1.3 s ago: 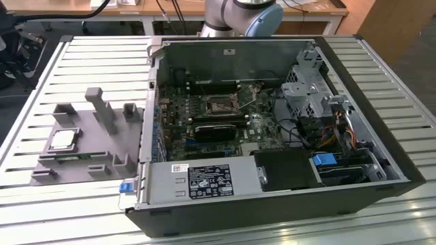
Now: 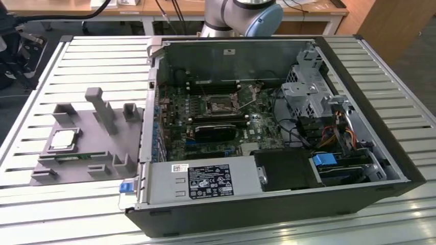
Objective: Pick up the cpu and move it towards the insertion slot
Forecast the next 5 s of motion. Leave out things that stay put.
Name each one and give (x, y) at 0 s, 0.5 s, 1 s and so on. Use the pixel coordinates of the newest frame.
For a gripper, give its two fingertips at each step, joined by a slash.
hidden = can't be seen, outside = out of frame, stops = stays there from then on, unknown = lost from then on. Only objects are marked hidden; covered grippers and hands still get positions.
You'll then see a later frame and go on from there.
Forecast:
gripper: (34, 86)/(33, 86) (35, 88)/(35, 88) (37, 91)/(37, 91) (40, 93)/(39, 93) (41, 96)/(41, 96) (43, 98)/(43, 98) (45, 101)/(45, 101) (47, 103)/(47, 103) (49, 106)/(49, 106) (51, 108)/(51, 108) (53, 110)/(53, 110)

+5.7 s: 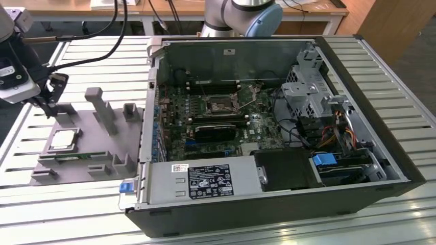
gripper: (55, 113)/(55, 113) (57, 115)/(57, 115) (59, 118)/(59, 118) (60, 120)/(60, 120) (62, 122)/(62, 122) (64, 124)/(63, 124) (65, 126)/(65, 126) (66, 128)/(66, 128) (67, 130)/(67, 130) (68, 132)/(68, 132) (66, 133)/(66, 133)

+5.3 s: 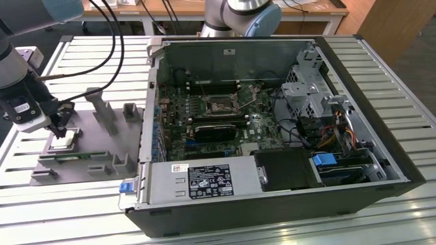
gripper: (64, 134)/(64, 134) (63, 135)/(62, 135) (64, 137)/(64, 137) (64, 137)/(64, 137) (67, 137)/(61, 137) (71, 136)/(56, 138) (74, 135)/(52, 138) (75, 136)/(53, 138) stops

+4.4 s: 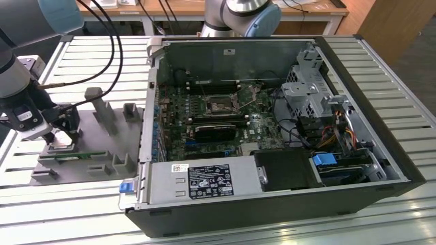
square silver CPU: (63, 139) (63, 139) (63, 139) (63, 139) (62, 138) (61, 137) (59, 135) (55, 132) (52, 128) (48, 125) (45, 122)
gripper: (75, 137)/(54, 140) (76, 138)/(54, 140) (76, 139)/(55, 141) (76, 139)/(55, 141) (76, 139)/(56, 141) (75, 138)/(55, 140) (73, 136)/(53, 138) (71, 133)/(50, 135) (68, 130)/(47, 132) (65, 126)/(43, 128) (61, 121)/(39, 123)

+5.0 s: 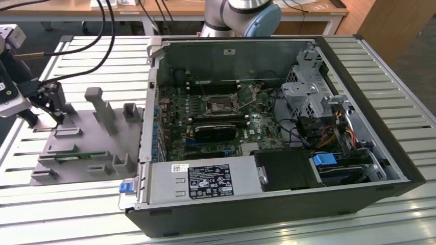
square silver CPU: (45, 122) (42, 118) (38, 114) (34, 109) (30, 106) (26, 101) (22, 97) (18, 92) (14, 87) (10, 83) (7, 78)
gripper: (61, 121)/(39, 123) (58, 117)/(35, 119) (54, 113)/(31, 115) (51, 108)/(27, 110) (47, 104)/(23, 106) (44, 101)/(20, 103) (41, 96)/(15, 98) (37, 91)/(11, 93) (33, 86)/(6, 88) (28, 81)/(1, 83) (24, 75)/outside

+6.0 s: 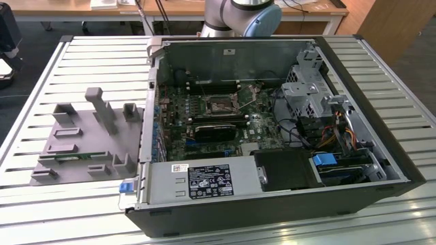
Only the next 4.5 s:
square silver CPU: (1, 69) (4, 69) (7, 69) (13, 69) (20, 69) (27, 68) (35, 68) (43, 68) (52, 67) (57, 67)
gripper: (18, 68)/outside (19, 68)/outside (25, 68)/outside (32, 67)/(3, 69) (39, 67)/(10, 69) (47, 67)/(18, 69) (54, 67)/(26, 69) (62, 67)/(34, 69) (71, 66)/(43, 68) (79, 66)/(51, 68)

